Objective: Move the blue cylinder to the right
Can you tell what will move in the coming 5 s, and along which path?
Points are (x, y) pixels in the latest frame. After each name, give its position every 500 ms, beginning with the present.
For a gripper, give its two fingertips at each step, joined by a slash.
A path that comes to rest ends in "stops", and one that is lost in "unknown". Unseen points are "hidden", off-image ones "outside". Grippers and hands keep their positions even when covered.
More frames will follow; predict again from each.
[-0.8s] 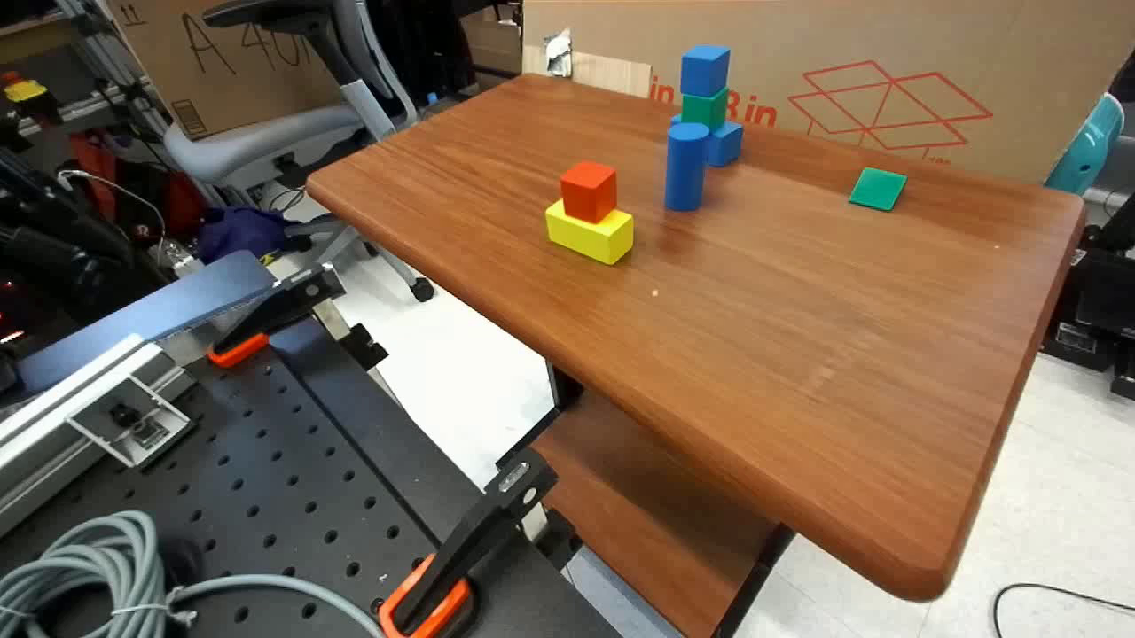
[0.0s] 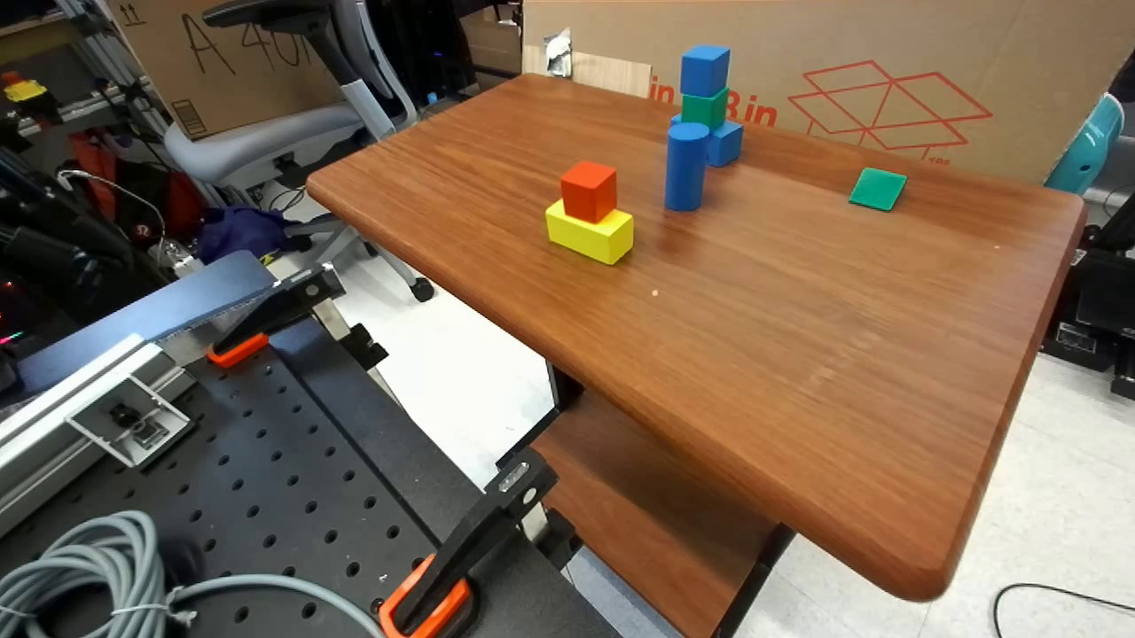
gripper: outside outside outside outside outside (817, 28)/(687, 20) (779, 76)/(665, 62) (774, 117)/(665, 103) (752, 149)/(650, 132) (721, 168)/(671, 158) (715, 163)/(680, 156)

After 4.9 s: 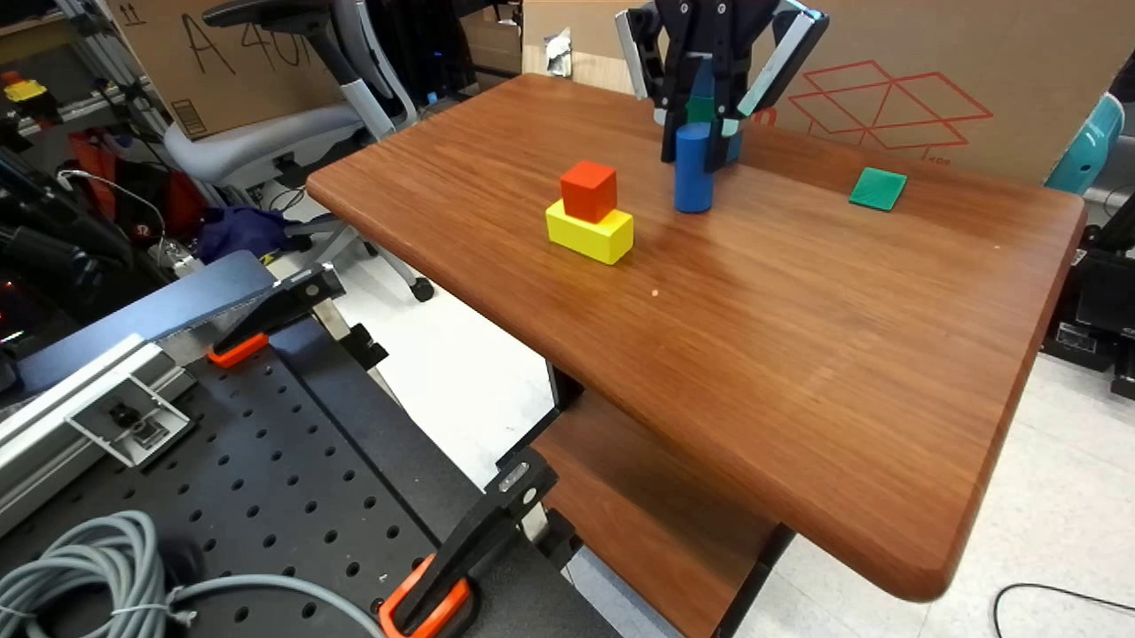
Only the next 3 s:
blue cylinder: (693, 168) (756, 102) (838, 93) (882, 140) (885, 169) (885, 180) (885, 192)
gripper: (713, 167)/(678, 160) (761, 86)/(721, 78) (864, 92)/(817, 79) (905, 156)/(858, 138) (901, 191)/(859, 173) (906, 206)/(852, 182) (974, 102)/(843, 71)

